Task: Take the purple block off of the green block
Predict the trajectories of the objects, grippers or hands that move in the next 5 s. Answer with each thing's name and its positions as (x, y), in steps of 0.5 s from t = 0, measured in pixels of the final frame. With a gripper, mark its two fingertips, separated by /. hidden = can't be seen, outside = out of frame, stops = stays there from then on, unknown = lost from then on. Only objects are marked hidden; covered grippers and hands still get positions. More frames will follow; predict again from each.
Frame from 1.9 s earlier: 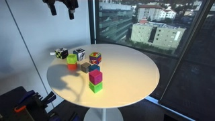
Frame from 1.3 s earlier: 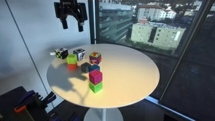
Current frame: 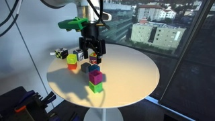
purple block: (96, 77) (96, 77) (96, 77) (96, 77) (96, 77) (96, 77) (96, 77) (96, 77) (96, 77) (99, 75) (102, 72)
gripper: (99, 63)/(87, 59) (101, 70)/(90, 64) (100, 75)/(89, 68) (99, 75)/(89, 68) (100, 76)/(89, 69) (102, 77)/(91, 71) (101, 77)/(91, 70) (101, 78)/(91, 71) (100, 80)/(91, 74) (101, 79)/(95, 75) (105, 74)/(99, 70)

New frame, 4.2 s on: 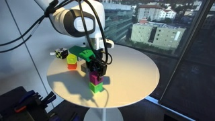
purple block: (96, 77) (100, 74) (103, 71) (105, 72) (105, 73) (103, 73) (102, 72) stops
gripper: (99, 81)/(93, 76) (102, 76)/(97, 73) (105, 73)/(100, 69) (107, 74)/(101, 71) (107, 75)/(102, 73) (105, 75)/(100, 72) (103, 74)/(98, 71) (105, 74)/(97, 69) (105, 73)/(97, 68) (106, 70)/(97, 65) (103, 67)/(95, 62)

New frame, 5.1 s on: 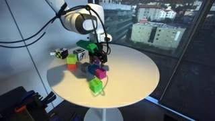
gripper: (102, 67)/(93, 62) (97, 67)/(89, 63) (92, 69)/(84, 64) (88, 71)/(80, 66) (87, 73)/(79, 68) (88, 73)/(80, 68) (89, 74)/(80, 69) (89, 74)/(81, 70) (90, 75)/(82, 70) (91, 75)/(83, 70) (91, 74)/(84, 69)

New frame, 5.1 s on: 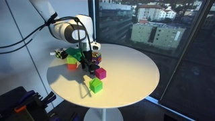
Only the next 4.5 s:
gripper: (91, 74)/(84, 69) (91, 74)/(84, 69) (92, 74)/(85, 69) (92, 74)/(85, 68) (92, 71)/(85, 66) (91, 69)/(84, 64) (89, 66)/(82, 61) (82, 63)/(75, 58) (75, 54)/(67, 50) (73, 44)/(65, 41)

